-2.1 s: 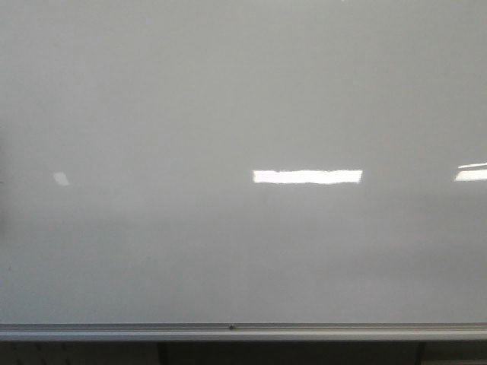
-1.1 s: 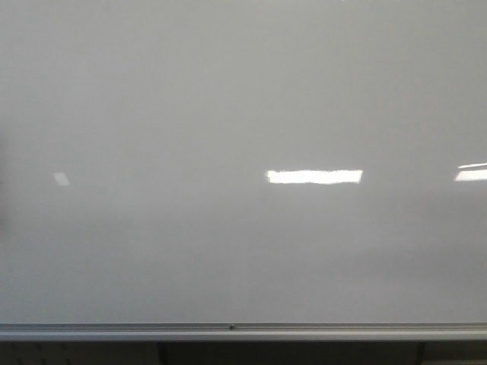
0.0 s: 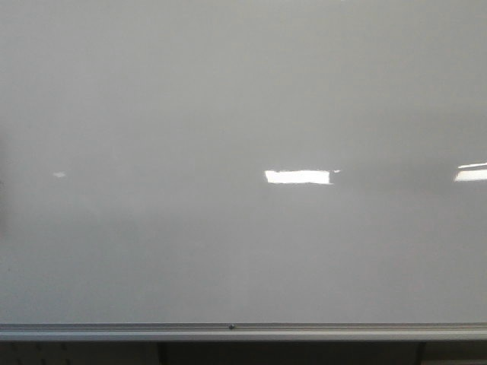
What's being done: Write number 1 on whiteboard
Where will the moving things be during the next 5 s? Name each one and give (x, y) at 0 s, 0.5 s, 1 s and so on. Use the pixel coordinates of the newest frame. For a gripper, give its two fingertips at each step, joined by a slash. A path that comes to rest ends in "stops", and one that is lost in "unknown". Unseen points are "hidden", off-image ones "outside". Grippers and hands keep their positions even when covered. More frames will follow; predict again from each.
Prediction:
white marker with taped black end: hidden hidden hidden hidden hidden hidden hidden hidden (25, 116) (67, 106) (109, 96)
left gripper: outside outside outside outside outside (2, 198)/(2, 174) (2, 188)/(3, 170) (2, 179)/(4, 165) (15, 176)/(20, 163) (48, 183)/(59, 164) (80, 190)/(98, 165)

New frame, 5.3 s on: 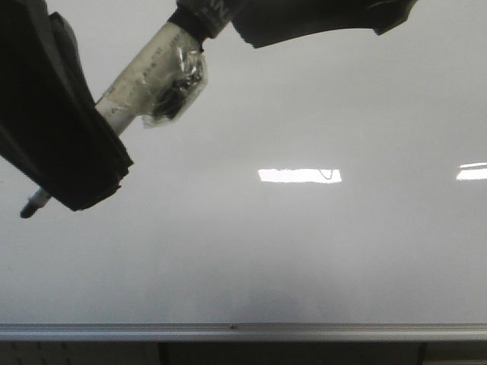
white marker with taped black end: (135, 90) (133, 89) (186, 75) (319, 41) (434, 7) (447, 0) (424, 17) (387, 6) (363, 4) (362, 11) (363, 11)
left gripper: (100, 194)/(122, 166) (99, 194)/(122, 166) (110, 186)/(131, 158) (136, 166)/(154, 140) (158, 129)/(174, 105) outside outside outside outside outside outside
right gripper: (224, 0)/(243, 29) (196, 6)/(216, 36) (179, 9)/(199, 40) outside outside outside outside outside outside outside outside

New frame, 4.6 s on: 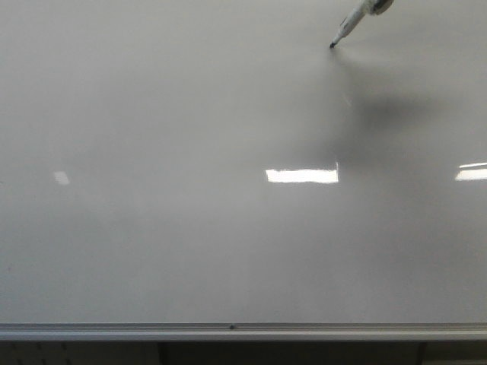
white marker with taped black end: (362, 11) (363, 11) (360, 26) hidden hidden hidden (300, 0) (240, 0) (214, 0) (192, 2) (93, 14)
left gripper: outside outside outside outside outside outside outside (225, 16)/(206, 48) (264, 12)/(248, 39) (234, 19)/(222, 43) (105, 53)/(96, 68)

